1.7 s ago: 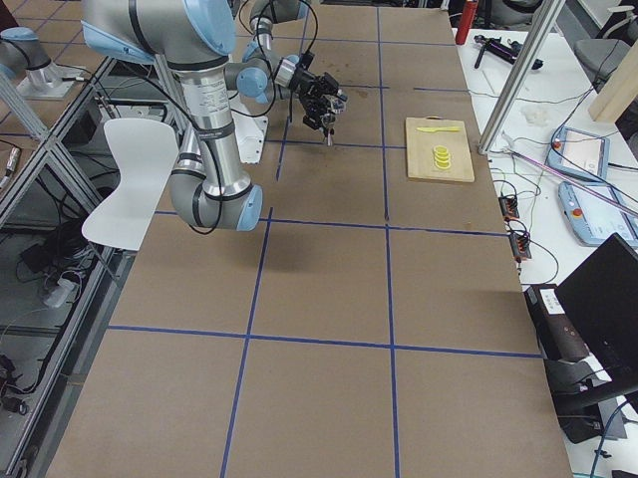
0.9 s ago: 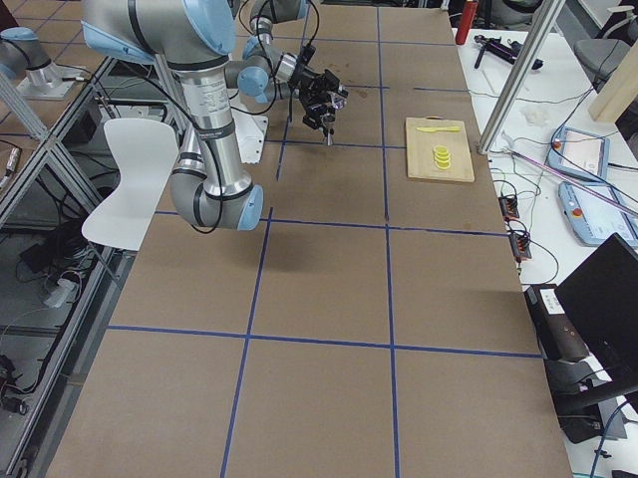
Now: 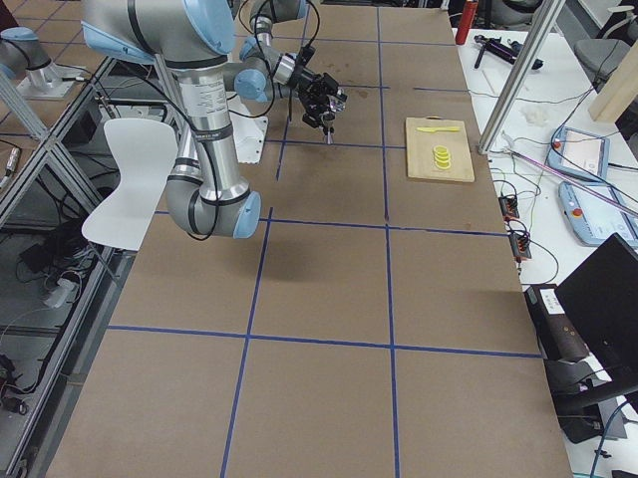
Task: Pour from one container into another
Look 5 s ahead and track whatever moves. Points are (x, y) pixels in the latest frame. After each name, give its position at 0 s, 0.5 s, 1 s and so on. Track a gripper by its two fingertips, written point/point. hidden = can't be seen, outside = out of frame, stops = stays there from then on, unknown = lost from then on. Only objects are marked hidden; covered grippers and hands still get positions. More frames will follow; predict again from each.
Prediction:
small clear glass: (337, 102) (336, 108) (337, 115) (338, 123) (339, 127) (340, 128) (341, 129) (340, 130) (340, 130) (339, 130) (338, 136)
metal jigger: (329, 128) (329, 128) (333, 120) (340, 106) (346, 92) (350, 77) (351, 65) (350, 55) (350, 46) stops
robot's left gripper: (327, 140)/(322, 142) (327, 139)/(323, 141) (329, 134)/(324, 136) (335, 122)/(330, 124) (349, 102)/(345, 105) (352, 88)/(349, 90) (349, 75)/(346, 78) (346, 66)/(345, 69) (346, 56)/(345, 59) stops
robot's right gripper: (339, 107)/(346, 101) (337, 112)/(344, 108) (336, 122)/(342, 120) (338, 128)/(344, 129) (341, 131)/(347, 132) (343, 132)/(349, 133) (343, 133)/(349, 134) (343, 133)/(348, 135) (342, 133)/(348, 135) (342, 133)/(347, 135) (340, 135)/(344, 140)

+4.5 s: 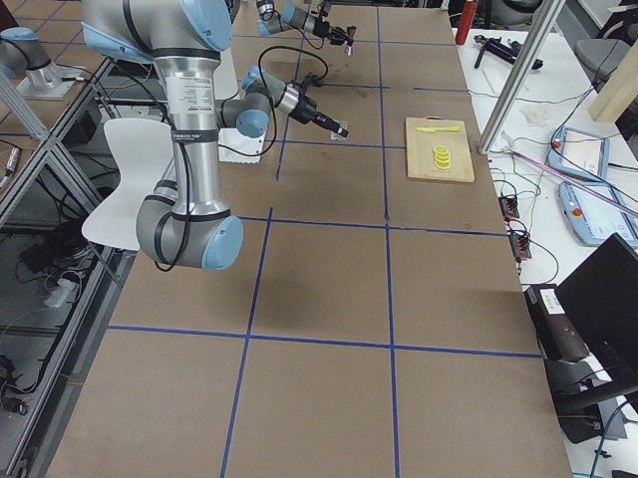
small clear glass: (339, 130) (338, 137) (337, 143) (336, 150) stops
metal jigger: (350, 41) (348, 42) (347, 44) (345, 46) (342, 49) (340, 53) (338, 55) stops
robot's left gripper: (346, 53)/(345, 55) (345, 52)/(345, 55) (344, 55)/(343, 57) (342, 57)/(341, 59) (338, 62)/(338, 64) (336, 65)/(336, 67) stops
robot's right gripper: (342, 133)/(347, 136) (340, 136)/(344, 140) (340, 142)/(344, 148) (340, 150)/(343, 156) stops

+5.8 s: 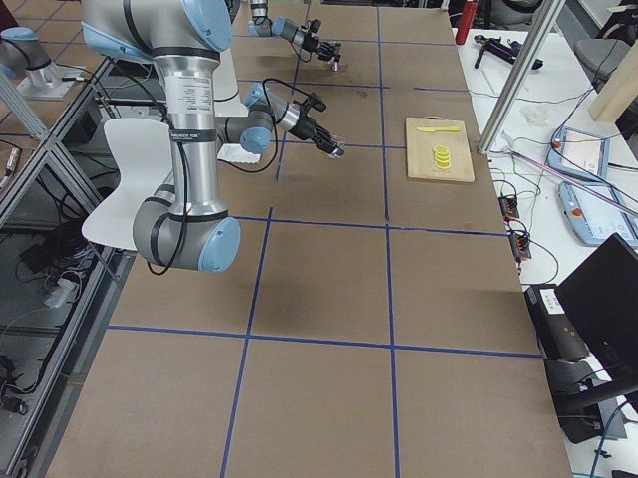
small clear glass: (336, 147) (336, 147) (336, 147) (336, 147) (335, 151) (333, 155) (330, 158) (327, 168) (326, 186) (326, 198) (325, 209)
robot's left gripper: (333, 68)/(332, 71) (333, 66)/(331, 72) (329, 63)/(325, 71) (319, 61)/(313, 68) (311, 55)/(304, 62) (320, 41)/(311, 49) (334, 34)/(326, 41) (341, 32)/(335, 37) (343, 24)/(338, 30) stops
robot's right gripper: (339, 148)/(342, 154) (339, 147)/(342, 154) (339, 147)/(342, 153) (339, 147)/(342, 154) (339, 151)/(341, 157) (336, 154)/(338, 162) (334, 156)/(335, 164) (333, 163)/(333, 172) (333, 180)/(332, 189) (331, 206)/(331, 216) (331, 215)/(332, 226)

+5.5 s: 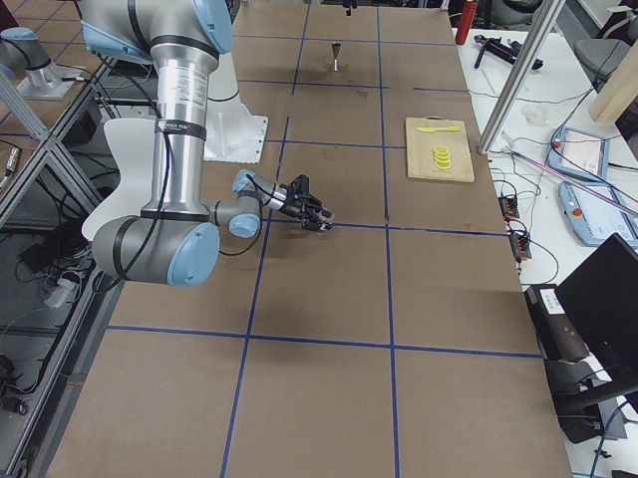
robot's left gripper: (346, 21)/(341, 28) (347, 21)/(341, 28) (347, 21)/(341, 28) (346, 21)/(340, 27) (342, 21)/(337, 27) (340, 21)/(335, 28) (341, 7)/(338, 14) outside/(334, 5) stops
robot's right gripper: (331, 217)/(331, 228) (328, 215)/(328, 230) (317, 216)/(318, 236) (295, 219)/(297, 241) (290, 235)/(291, 260) (317, 264)/(321, 292) (343, 277)/(347, 309) (340, 284)/(341, 319) stops

